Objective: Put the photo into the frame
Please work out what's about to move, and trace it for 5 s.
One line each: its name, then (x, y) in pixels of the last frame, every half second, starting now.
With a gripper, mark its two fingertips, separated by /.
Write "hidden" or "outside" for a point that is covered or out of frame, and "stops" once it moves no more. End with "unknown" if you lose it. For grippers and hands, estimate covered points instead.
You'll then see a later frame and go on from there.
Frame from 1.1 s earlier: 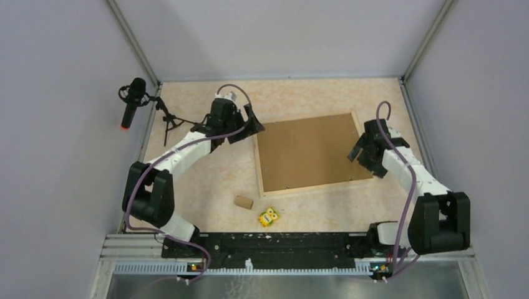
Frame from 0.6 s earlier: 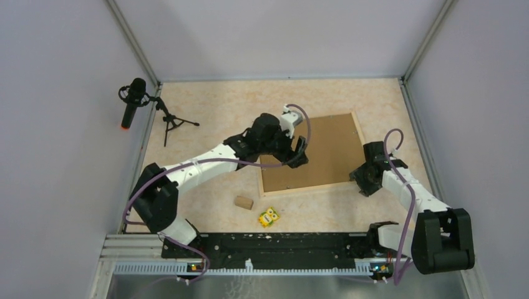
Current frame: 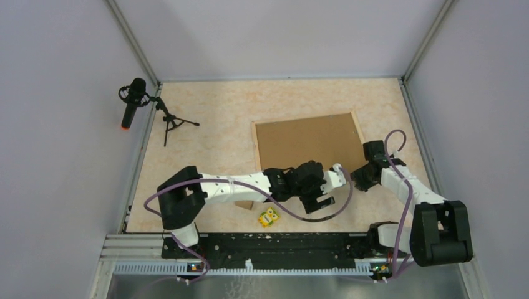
white picture frame with photo and brown backing: (310, 152) (310, 152) (310, 152) (310, 152) (310, 152) (307, 153) (306, 152) (314, 142) (331, 125) (308, 107) (311, 117)
robot's left gripper: (313, 182)/(320, 204) (312, 186)/(318, 209) (313, 184)/(318, 207) (316, 187)/(321, 210) (318, 185)/(322, 208) (315, 177)/(319, 199) (316, 175)/(316, 181) (322, 163)/(323, 168) (342, 127)/(346, 132) (294, 79)/(298, 80) (292, 94)/(294, 91)
robot's right gripper: (354, 180)/(356, 185) (356, 171)/(357, 172) (356, 161)/(365, 179) (358, 179)/(362, 185) (359, 183)/(360, 184) (360, 181)/(360, 182) (361, 178)/(361, 179) (378, 120)/(398, 140) (392, 106)/(417, 121) (396, 108)/(422, 124) (389, 115)/(414, 130)

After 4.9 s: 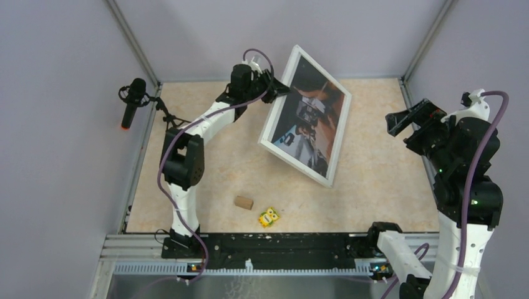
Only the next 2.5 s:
white picture frame with photo and brown backing: (308, 116) (329, 121) (348, 124) (350, 128) (348, 130) (347, 131)
robot's left gripper: (290, 92)/(292, 89) (305, 100)/(306, 97) (321, 111)/(323, 108) (315, 124)/(324, 116) (294, 126)/(312, 122) (267, 100)/(288, 106)
robot's right gripper: (390, 114)/(415, 130) (383, 119)/(408, 133) (378, 125)/(403, 137) (374, 133)/(398, 144) (376, 138)/(403, 148) (380, 136)/(409, 143)

